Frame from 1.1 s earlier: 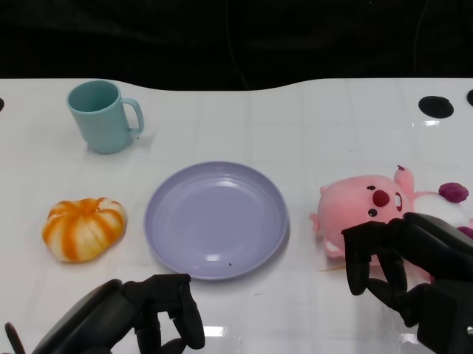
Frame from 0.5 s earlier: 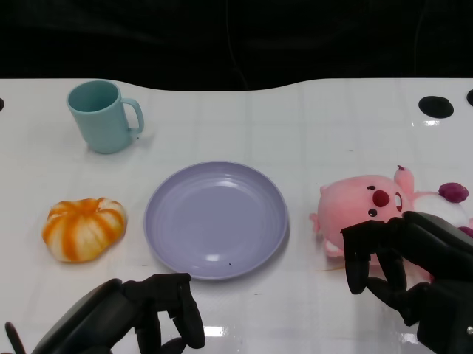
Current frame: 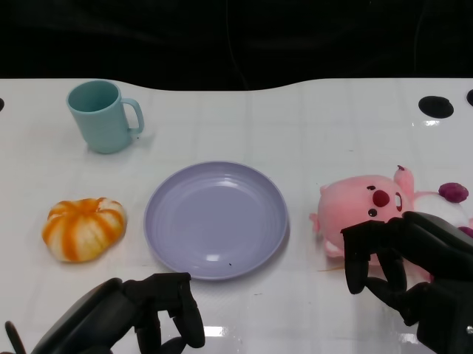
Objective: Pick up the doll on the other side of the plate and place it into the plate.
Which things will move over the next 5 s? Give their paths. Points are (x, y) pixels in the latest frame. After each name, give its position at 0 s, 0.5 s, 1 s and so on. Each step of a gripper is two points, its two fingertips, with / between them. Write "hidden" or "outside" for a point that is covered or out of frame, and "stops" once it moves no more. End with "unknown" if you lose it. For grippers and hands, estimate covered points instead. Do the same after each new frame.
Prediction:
pink plush doll: (393, 219) (393, 219) (393, 219) (393, 219) (393, 219) (392, 218) (391, 217) (388, 214) (383, 213) (379, 203) (353, 178)
left gripper: (182, 340)/(198, 344) (180, 341)/(197, 345) (177, 341)/(193, 346) (176, 341)/(192, 345) (176, 342)/(192, 346) (177, 343)/(194, 348) (180, 344)/(196, 350) (184, 344)/(200, 350) (184, 345)/(200, 350) (184, 349)/(200, 353) (191, 351)/(206, 353)
right gripper: (366, 280)/(356, 292) (346, 278)/(319, 262) (341, 269)/(306, 207) (363, 256)/(333, 161) (375, 247)/(347, 152) (375, 241)/(345, 159) (371, 235)/(339, 167) (365, 228)/(334, 174) (358, 226)/(330, 179) (349, 221)/(333, 170) (319, 200)/(307, 142)

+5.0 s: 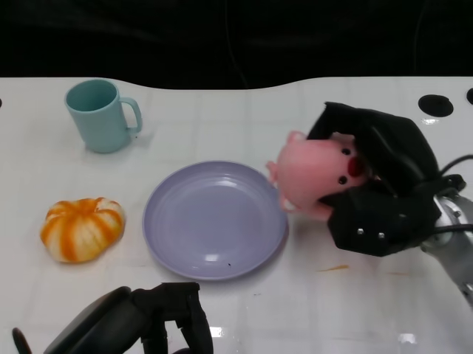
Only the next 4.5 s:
pink plush doll: (353, 178) (278, 159) (228, 175) (218, 184) (217, 190) (221, 194) stops
left gripper: (191, 351)/(206, 353) (202, 352)/(218, 353) (208, 353)/(225, 353) (209, 353)/(225, 353) (208, 351)/(224, 353) (207, 348)/(222, 353) (206, 349)/(222, 353) (205, 353)/(222, 353) (201, 345)/(217, 353) (194, 347)/(210, 353)
right gripper: (319, 200)/(307, 142) (250, 184)/(230, 124) (204, 199)/(177, 145) (194, 209)/(161, 139) (202, 216)/(165, 136) (222, 221)/(182, 134) (262, 229)/(225, 166) (316, 240)/(285, 219) (367, 246)/(351, 265) (375, 276)/(363, 289)

